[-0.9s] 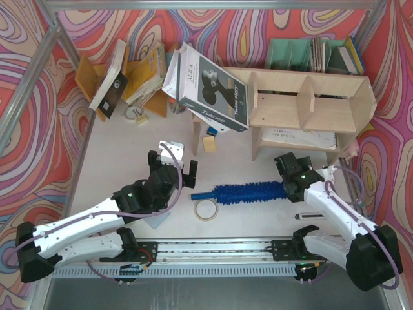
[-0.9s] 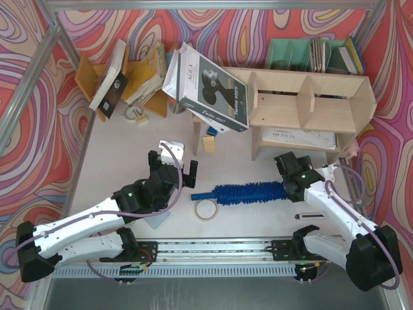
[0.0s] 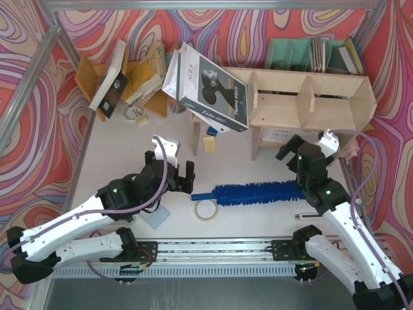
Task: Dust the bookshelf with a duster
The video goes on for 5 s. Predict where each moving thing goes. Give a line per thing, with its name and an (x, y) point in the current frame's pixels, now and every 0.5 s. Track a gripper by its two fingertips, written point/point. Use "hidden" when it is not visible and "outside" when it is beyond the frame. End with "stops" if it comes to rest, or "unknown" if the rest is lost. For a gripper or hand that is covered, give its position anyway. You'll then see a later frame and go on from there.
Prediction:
robot's left gripper: (169, 168)/(194, 175) (135, 175)/(161, 172) (122, 158)/(146, 151) (111, 157)/(132, 150) (113, 159)/(134, 153) stops
robot's right gripper: (283, 148)/(303, 159) (263, 145)/(285, 144) (267, 145)/(290, 144) (272, 142)/(296, 144) (276, 148)/(299, 152) (278, 156)/(301, 161) (278, 150)/(300, 155) (276, 150)/(297, 153) (272, 150)/(293, 151) (269, 151)/(290, 151) (269, 149)/(290, 149)

